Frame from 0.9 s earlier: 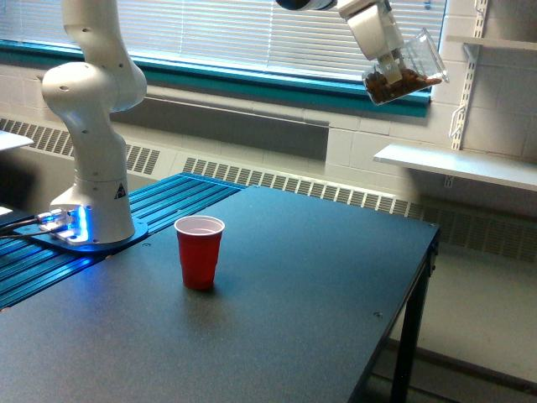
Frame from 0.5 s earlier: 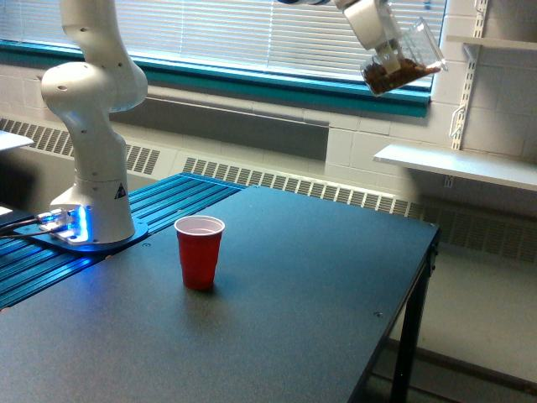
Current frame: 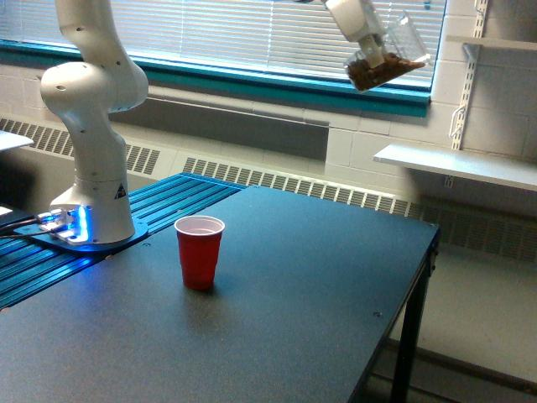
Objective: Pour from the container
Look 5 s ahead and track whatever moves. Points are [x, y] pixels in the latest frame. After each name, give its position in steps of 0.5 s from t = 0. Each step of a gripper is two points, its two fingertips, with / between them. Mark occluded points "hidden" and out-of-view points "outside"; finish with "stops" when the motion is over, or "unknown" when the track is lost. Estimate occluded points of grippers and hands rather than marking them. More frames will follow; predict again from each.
clear plastic container: [388, 53] [348, 57] [306, 71] [272, 83] [240, 98] [209, 111] [188, 120] [175, 124] [164, 126] [164, 128] [158, 131]
pile of almonds: [379, 71] [338, 76] [296, 89] [260, 100] [229, 113] [198, 126] [176, 134] [164, 137] [153, 138] [154, 139] [150, 141]
gripper: [379, 68]/[380, 68] [342, 72]/[343, 72] [299, 87]/[300, 88] [265, 98]/[267, 98] [238, 110]/[239, 110] [205, 122]/[207, 122] [184, 131]/[185, 131] [171, 133]/[173, 133] [161, 134]/[162, 134] stops

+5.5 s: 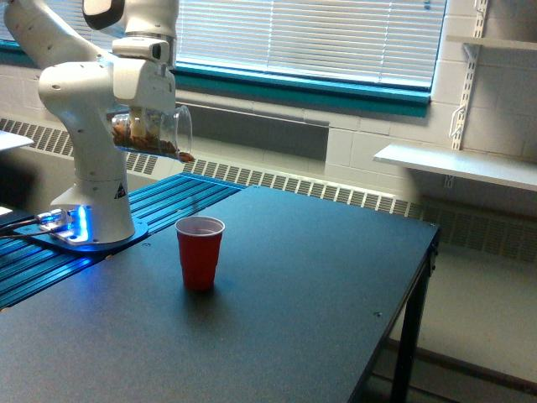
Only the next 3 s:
clear plastic container: [153, 133] [158, 140] [166, 147] [164, 154] [163, 157] [170, 161] [177, 165]
pile of almonds: [145, 144] [152, 149] [164, 159] [165, 166] [169, 174] hidden hidden
almond: hidden [136, 301] [36, 323] [23, 319] stops
almond: hidden [201, 332] [251, 359] stops
gripper: [150, 139]/[151, 139] [155, 145]/[156, 145] [165, 152]/[166, 152] [163, 158]/[164, 158] [161, 160]/[162, 160] [166, 168]/[166, 168] [176, 170]/[177, 170]

